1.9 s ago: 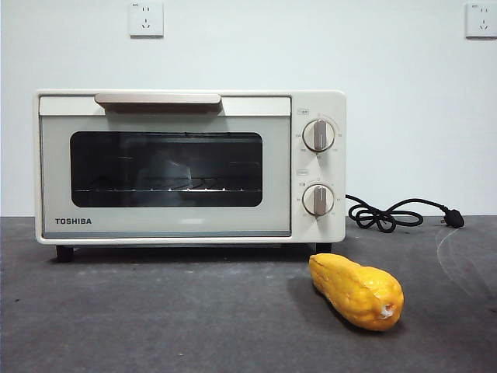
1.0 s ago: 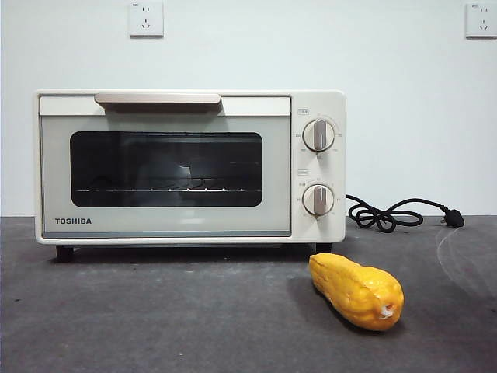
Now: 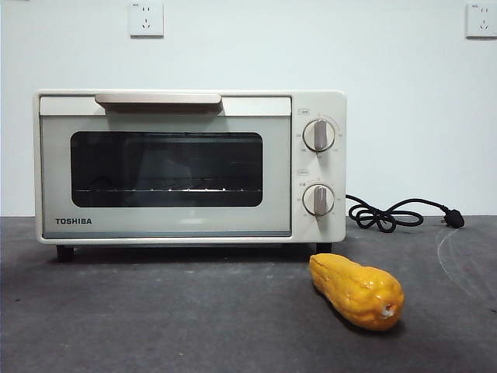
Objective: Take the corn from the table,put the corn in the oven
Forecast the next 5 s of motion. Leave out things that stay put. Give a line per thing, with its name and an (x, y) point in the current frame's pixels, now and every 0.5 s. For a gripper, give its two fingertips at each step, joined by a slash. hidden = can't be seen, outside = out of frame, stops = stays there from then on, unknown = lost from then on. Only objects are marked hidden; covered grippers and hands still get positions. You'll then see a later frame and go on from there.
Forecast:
yellow corn cob: (358, 292) (358, 292) (358, 292) (358, 292) (358, 292) (345, 274) (276, 171) (276, 29) (304, 2) hidden hidden
left gripper: outside outside (40, 58)/(47, 53) (46, 61)/(54, 56) (50, 61)/(57, 56) (56, 57)/(64, 52) (92, 36)/(99, 30) (133, 10)/(138, 5) (140, 69)/(144, 66) (139, 85)/(145, 82) (133, 97)/(140, 95)
right gripper: outside outside (426, 64)/(435, 76) (321, 109)/(389, 152) (294, 219)/(381, 237) (300, 264)/(361, 260) (248, 166)/(296, 160) (249, 22)/(281, 14) outside outside outside

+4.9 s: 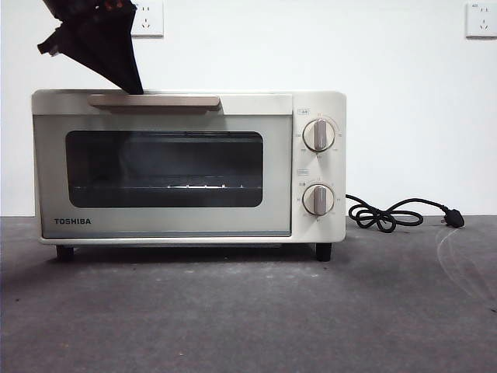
yellow corn cob: hidden hidden hidden hidden (155, 36) (153, 104) (156, 155) (150, 176) (142, 181) (137, 181) (137, 181)
oven door with glass window: (164, 166) (157, 173) (153, 235) (151, 258) stops
left gripper: (135, 96)/(142, 93) (118, 110)/(126, 108) outside outside outside outside outside outside outside outside outside
right gripper: outside outside outside outside (136, 26)/(175, 26) (141, 105)/(166, 97) (152, 163)/(166, 149) (151, 179)/(164, 161) (149, 156)/(171, 130) (182, 81)/(200, 64) outside

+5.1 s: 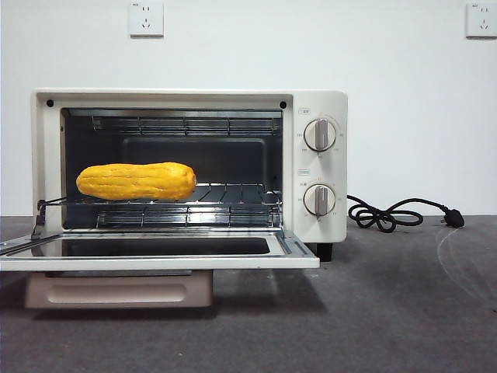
yellow corn cob: (137, 181) (137, 181) (137, 181) (139, 179) (143, 169) (154, 166) (158, 173) stops
oven door with glass window: (151, 258) (151, 258) (151, 258) (152, 252) (153, 215) (160, 170) (166, 166) stops
left gripper: outside outside outside outside outside (28, 132)/(32, 127) (38, 115)/(42, 110) (42, 109)/(46, 104) (37, 91)/(42, 87) (19, 26)/(23, 23) outside

